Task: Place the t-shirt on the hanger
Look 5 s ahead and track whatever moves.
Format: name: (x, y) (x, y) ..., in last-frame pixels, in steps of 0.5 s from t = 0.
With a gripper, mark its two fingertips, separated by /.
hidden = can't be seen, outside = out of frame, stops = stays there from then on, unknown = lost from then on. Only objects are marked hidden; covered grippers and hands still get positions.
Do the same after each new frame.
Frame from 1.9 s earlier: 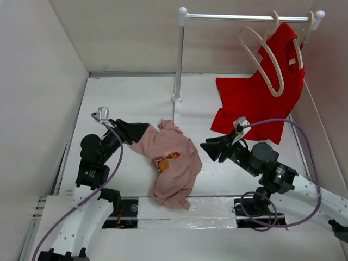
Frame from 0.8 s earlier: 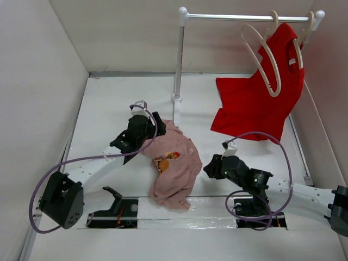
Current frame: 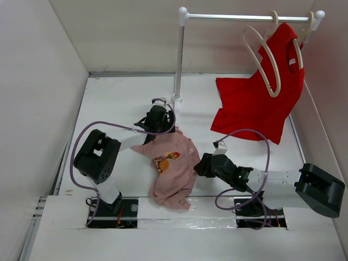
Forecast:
pink t-shirt: (171, 162) (166, 151) (158, 127) (158, 134) (161, 153) (162, 158) stops
robot's left gripper: (161, 127)/(173, 126) (168, 124)/(168, 124) (141, 86)/(141, 86) (120, 64)/(120, 64) (162, 115)/(168, 114) (173, 135)/(183, 135) (184, 137)/(187, 137) (182, 143)/(182, 143) (179, 147)/(179, 147) stops
robot's right gripper: (194, 166)/(202, 166) (195, 161)/(195, 161) (183, 141)/(183, 141) (180, 160)/(180, 160) (203, 170)/(203, 170) (202, 172)/(202, 172) (202, 171)/(209, 171) (214, 122)/(214, 122) (266, 37)/(283, 43) (264, 50)/(275, 52) (263, 53)/(268, 54)

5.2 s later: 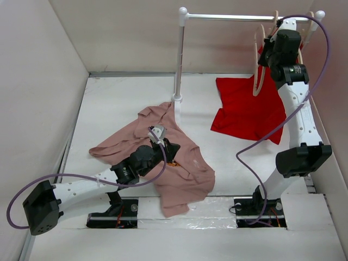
beige plastic hanger: (262, 55) (264, 54) (263, 63) (240, 102) (236, 126) (234, 135) (234, 141) (237, 146) (234, 151) (232, 156) (231, 161)
robot's left gripper: (178, 145)/(178, 145) (179, 146)/(179, 146) (179, 149)/(182, 150) (189, 149)/(192, 150) (188, 148)/(191, 149) (189, 147)/(189, 147) (191, 145)/(191, 145) (186, 145)/(192, 147) (188, 147)/(189, 148) (184, 140)/(184, 140) (184, 134)/(184, 134)
robot's right gripper: (264, 53)/(265, 53) (265, 52)/(266, 52) (265, 61)/(266, 62) (241, 106)/(242, 106) (240, 133)/(241, 132) (240, 139)/(240, 139) (240, 144)/(241, 143) (245, 147)/(246, 146) (240, 151)/(241, 151) (239, 155)/(240, 154) (234, 160)/(235, 160)

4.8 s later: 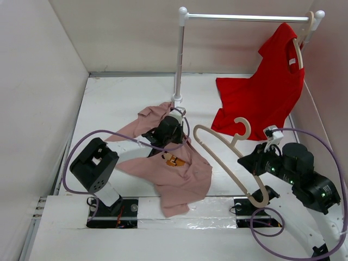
pink t-shirt: (162, 157) (162, 157) (161, 156) (159, 155) (153, 151) (155, 140) stops
beige plastic hanger: (233, 160) (227, 163) (220, 161) (200, 149) (171, 134) (166, 116) (172, 116) (177, 119) (172, 118) (167, 113) (164, 117)
robot's left gripper: (183, 134)/(183, 134) (184, 132)/(184, 132) (185, 132)/(185, 132) (185, 128)/(185, 128) (178, 121)/(178, 121) (177, 119)/(177, 119) (166, 112)/(176, 116) (163, 99)/(177, 98) (170, 101)/(182, 99) (170, 101)/(171, 101) (169, 106)/(170, 105)
robot's right gripper: (238, 158)/(238, 158) (232, 160)/(232, 160) (227, 160)/(227, 159) (208, 148)/(208, 147) (176, 140)/(177, 139) (184, 125)/(185, 125) (186, 128)/(186, 128) (187, 129)/(188, 128) (179, 130)/(179, 130) (170, 129)/(170, 128) (177, 138)/(186, 131)

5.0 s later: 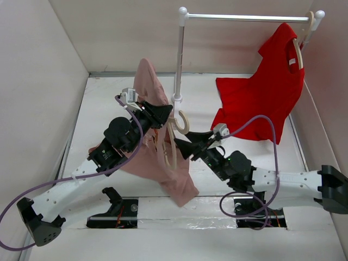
pink t-shirt: (156, 138) (156, 139) (156, 138) (154, 137) (152, 136) (150, 138) (150, 145) (150, 152) (151, 156) stops
beige plastic hanger: (164, 117) (165, 119) (164, 116) (165, 112) (166, 110) (163, 113) (162, 118) (163, 125) (164, 134) stops
robot's left gripper: (168, 105)/(170, 105) (171, 108)/(172, 108) (169, 107)/(170, 107) (173, 99)/(175, 99) (168, 96)/(169, 95) (165, 90)/(166, 90) (161, 103)/(162, 102) (165, 118)/(166, 117) (165, 127)/(166, 127) stops
robot's right gripper: (176, 137)/(184, 130) (180, 151)/(191, 141) (177, 152)/(177, 152) (175, 173)/(175, 173) (168, 182)/(168, 182) (163, 189)/(163, 189) (174, 185)/(174, 185) (167, 175)/(169, 173) (169, 166)/(169, 166) (165, 159)/(169, 157) (166, 161)/(166, 160)

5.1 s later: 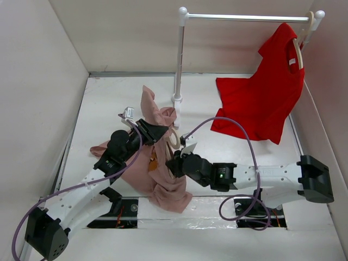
pink t-shirt: (152, 157) (155, 155) (157, 154) (157, 154) (157, 155) (157, 155) (157, 155) (165, 142) (166, 114) (210, 108) (202, 124)
beige plastic hanger: (164, 135) (173, 136) (177, 137) (179, 138) (177, 139) (177, 139) (177, 140) (182, 118) (185, 106) (237, 81) (212, 98)
robot's left gripper: (164, 126)/(165, 126) (142, 106)/(152, 102) (147, 100)/(153, 97) (160, 107)/(162, 107) (166, 111)/(171, 112) (169, 110)/(169, 110) (164, 99)/(164, 99) (154, 71)/(154, 71) (132, 52)/(134, 52) (147, 95)/(147, 95) (155, 109)/(164, 110)
robot's right gripper: (167, 161)/(168, 160) (177, 160)/(178, 160) (183, 162)/(183, 162) (183, 163)/(184, 163) (182, 164)/(183, 164) (183, 164)/(184, 163) (184, 165)/(185, 165) (191, 157)/(192, 156) (205, 134)/(206, 133) (242, 106)/(243, 106) (220, 121)/(221, 120)

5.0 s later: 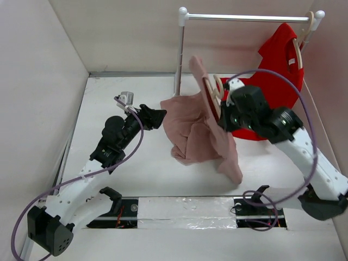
pink t-shirt: (202, 124) (203, 138) (200, 137) (200, 136) (209, 119) (221, 96) (236, 87) (241, 84) (241, 82) (244, 86) (246, 89)
beige plastic hanger: (212, 98) (221, 117) (215, 115) (215, 111) (236, 85) (253, 57) (269, 47) (273, 44) (273, 42) (275, 46) (275, 49)
robot's left gripper: (155, 109)/(164, 110) (153, 91)/(167, 94) (166, 91)/(178, 96) (165, 84)/(165, 84) (162, 94)/(167, 95) (173, 123)/(173, 123) (174, 127)/(174, 127) stops
robot's right gripper: (220, 121)/(221, 121) (233, 145)/(234, 144) (230, 143)/(231, 142) (232, 138)/(232, 137) (239, 113)/(240, 113) (249, 80)/(250, 80) (266, 61)/(267, 61) (266, 60)/(267, 60) (266, 58)/(266, 58) (264, 55)/(271, 59) (285, 52)/(296, 60)

